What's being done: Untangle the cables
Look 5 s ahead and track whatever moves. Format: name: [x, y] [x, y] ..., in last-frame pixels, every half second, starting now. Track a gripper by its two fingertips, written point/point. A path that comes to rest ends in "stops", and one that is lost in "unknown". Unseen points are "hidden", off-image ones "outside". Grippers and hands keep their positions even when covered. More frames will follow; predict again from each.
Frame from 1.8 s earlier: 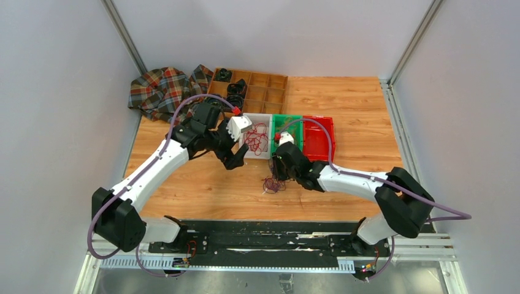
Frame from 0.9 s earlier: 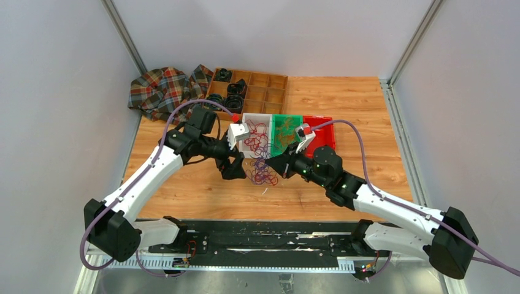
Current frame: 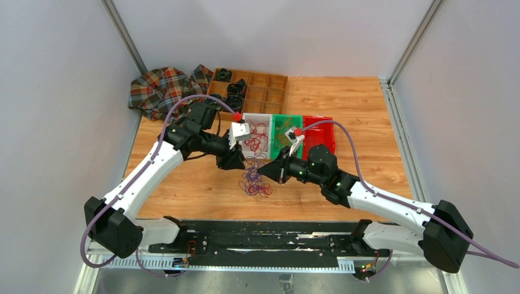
purple cable: [253, 176] [252, 178] [251, 179] [249, 178] [249, 178] [249, 177] [247, 172] [244, 151] [251, 167] [251, 174] [244, 166]
purple cable: [253, 183] [252, 184] [251, 185] [249, 185] [249, 185] [249, 184] [247, 180] [242, 167] [251, 176] [250, 181] [245, 176]
robot's left gripper: [244, 161]/[245, 167] [243, 163]/[244, 176] [241, 168]/[240, 181] [242, 164]/[243, 174] [239, 165]/[239, 180] [241, 166]/[242, 168] [234, 152]/[234, 152] [231, 134]/[231, 134] [237, 148]/[237, 148] [239, 150]/[239, 150] [237, 132]/[237, 132]
robot's right gripper: [258, 170]/[258, 170] [256, 171]/[256, 170] [256, 172]/[256, 171] [254, 172]/[254, 172] [254, 171]/[255, 171] [254, 171]/[254, 171] [256, 170]/[257, 170] [269, 176]/[279, 172] [248, 149]/[262, 138] [239, 150]/[249, 140] [239, 157]/[246, 151]

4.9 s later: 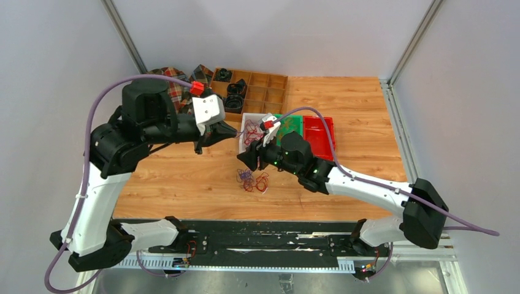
purple cable: [245, 168] [235, 149] [224, 139] [230, 140] [229, 141] [230, 138] [229, 136] [226, 136] [227, 136] [224, 125] [223, 120]
robot's left gripper: [237, 134]/[237, 134] [223, 93]/[223, 93] [196, 58]/[196, 58] [205, 69]/[205, 69] [208, 71]/[208, 71] [208, 72]/[208, 72] [208, 74]/[208, 74] [208, 78]/[208, 78] [203, 79]/[203, 79] [169, 49]/[169, 49] outside
robot's right gripper: [238, 155]/[245, 149] [249, 171]/[256, 167] [255, 177]/[262, 173] [243, 152]/[256, 141] [239, 153]/[251, 141] [235, 144]/[247, 134] [231, 140]/[244, 130] [226, 131]/[239, 123] [226, 131]/[236, 126] [249, 158]/[259, 153] [267, 167]/[279, 163]

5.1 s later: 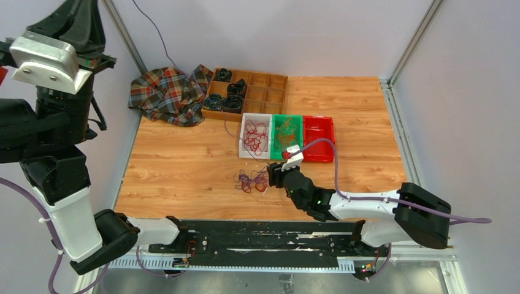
purple cable: [223, 120] [183, 141] [195, 137] [190, 137] [192, 137] [197, 135] [199, 133] [204, 136] [234, 158] [236, 163] [234, 166]
purple cable: [249, 180] [220, 185] [214, 186] [218, 187] [220, 188] [220, 187] [220, 187] [222, 186] [227, 180] stops
red cable: [255, 184] [247, 183] stops
robot's left gripper: outside outside outside outside outside outside outside [153, 33]/[153, 34] [215, 133]/[218, 137] [237, 144]/[246, 161] [241, 144]/[241, 145]
robot's right gripper: [268, 166]/[280, 162] [274, 175]/[289, 170] [233, 148]/[248, 136] [204, 145]/[217, 132] [201, 146]/[214, 133] [226, 160]/[241, 144] [206, 166]/[217, 151] [217, 142]/[218, 141] [237, 121]/[238, 121] [235, 120]/[235, 120] [228, 128]/[228, 127]

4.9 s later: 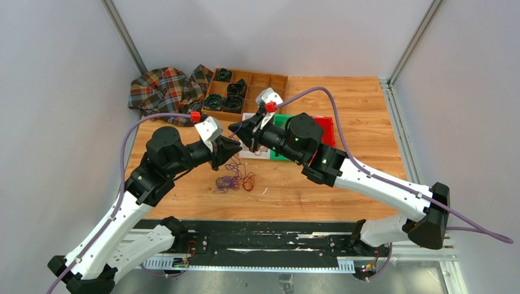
purple cable: [234, 165] [235, 171] [236, 176] [236, 182] [236, 180] [229, 164] [225, 155] [222, 151] [219, 147] [227, 138] [226, 131]
purple cable: [227, 183] [228, 183] [232, 187] [234, 190] [234, 191] [229, 187] [229, 186] [230, 187] [232, 189] [236, 189] [237, 188]
robot's left gripper: [241, 144]/[242, 147] [243, 148]/[243, 148] [242, 147]/[242, 147] [244, 156]/[244, 156] [244, 154]/[244, 154] [239, 110]/[240, 110] [230, 81]/[230, 82] [221, 56]/[221, 56] [199, 37]/[199, 37] [219, 46]/[220, 46] [216, 44]/[216, 44]
robot's right gripper: [228, 127]/[229, 126] [231, 133]/[242, 120] [246, 147]/[256, 133] [246, 141]/[251, 134] [242, 144]/[251, 132] [242, 158]/[252, 142] [223, 136]/[234, 121] [214, 143]/[222, 134] [234, 164]/[243, 157] [242, 139]/[256, 123] [218, 147]/[228, 131]

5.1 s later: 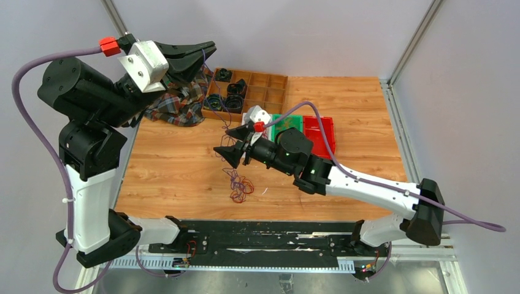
purple cable: [224, 129] [220, 130] [213, 98] [195, 89] [216, 134] [233, 136] [229, 145] [235, 149] [260, 136] [290, 124] [313, 124]
robot's left gripper: [215, 44]/[215, 44] [211, 44]/[212, 44] [197, 26]/[197, 27] [180, 6]/[180, 6] [232, 82]/[233, 82] [243, 101]/[243, 101] [243, 106]/[243, 107] [244, 108]/[244, 109] [249, 104]/[251, 109] [296, 91]/[297, 92] [323, 92]/[323, 92]
robot's right gripper: [214, 148]/[224, 133] [209, 146]/[215, 138] [225, 158]/[228, 155] [240, 176]/[247, 169] [252, 142]/[269, 126] [253, 150]/[268, 129] [227, 146]/[242, 126] [233, 132]/[246, 119] [251, 117]/[251, 116] [301, 105]/[302, 105] [318, 117]/[319, 117]

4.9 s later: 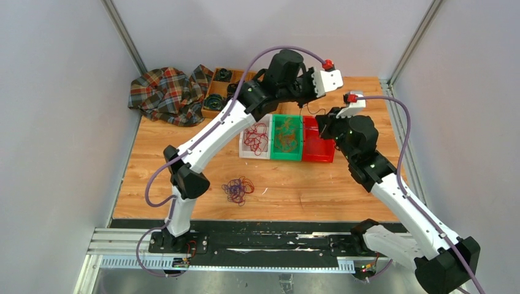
purple cable: [312, 123] [318, 129] [319, 133] [317, 137] [317, 137] [316, 137] [315, 140] [315, 142] stops
robot's left gripper: [322, 91]/[322, 91] [335, 90]/[335, 90] [345, 96]/[345, 96] [343, 93]/[344, 93] [335, 90]/[335, 90] [329, 95]/[329, 95] [323, 114]/[323, 114] [322, 125]/[323, 127] [316, 111]/[320, 133] stops
robot's right gripper: [317, 116]/[318, 116] [325, 121]/[326, 121] [325, 120]/[325, 120] [323, 127]/[324, 127] [314, 128]/[326, 131] [329, 135]/[347, 141] [338, 144]/[356, 151] [345, 142]/[360, 149] [346, 141]/[361, 149] [328, 144]/[342, 151] [316, 141]/[325, 146]

